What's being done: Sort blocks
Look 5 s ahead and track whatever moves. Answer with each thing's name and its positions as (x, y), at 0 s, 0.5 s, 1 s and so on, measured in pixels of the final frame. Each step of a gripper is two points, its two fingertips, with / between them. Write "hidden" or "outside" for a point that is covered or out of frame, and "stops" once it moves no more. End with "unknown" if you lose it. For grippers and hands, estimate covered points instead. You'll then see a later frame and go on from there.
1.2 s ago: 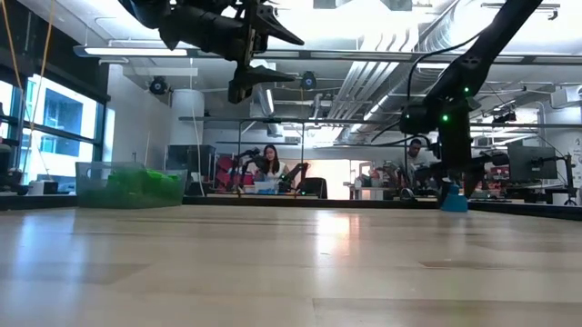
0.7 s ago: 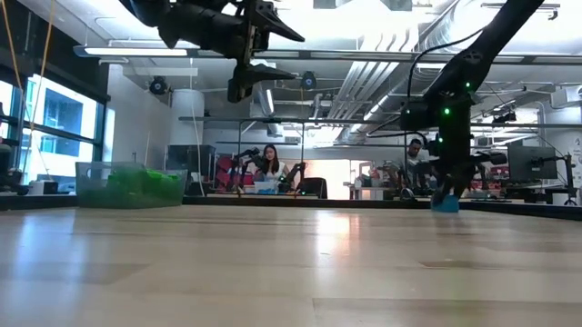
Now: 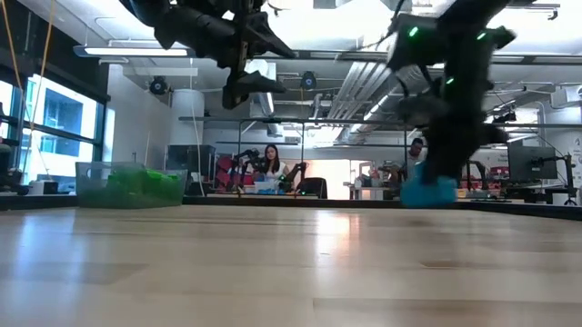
robot's left gripper: (287, 89)/(294, 58) (287, 90)/(293, 60) (286, 93)/(292, 66) (295, 78)/(300, 49) (287, 20)/outside (231, 4)/outside (188, 49)/(188, 49) (190, 67)/(190, 67) (190, 76)/(190, 76) (190, 77)/(190, 77) (183, 66)/(183, 66)
robot's right gripper: (437, 186)/(437, 186) (580, 61)/(580, 61) outside outside outside outside outside outside outside (486, 149)/(486, 149) (488, 77)/(488, 77)

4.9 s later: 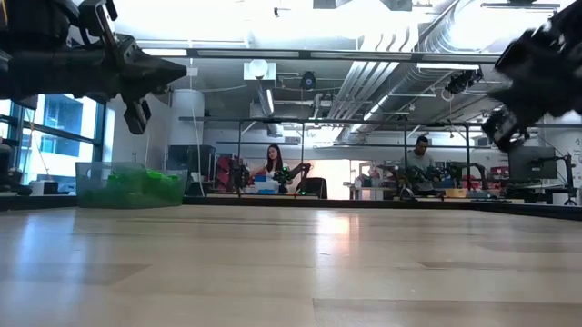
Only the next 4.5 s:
robot's left gripper: (187, 71)/(187, 70) (153, 35)/(153, 35) (142, 18)/(142, 18) (145, 58)/(145, 58) (146, 74)/(146, 74) stops
robot's right gripper: (485, 103)/(485, 103) (482, 56)/(482, 57) (481, 68)/(481, 68) stops

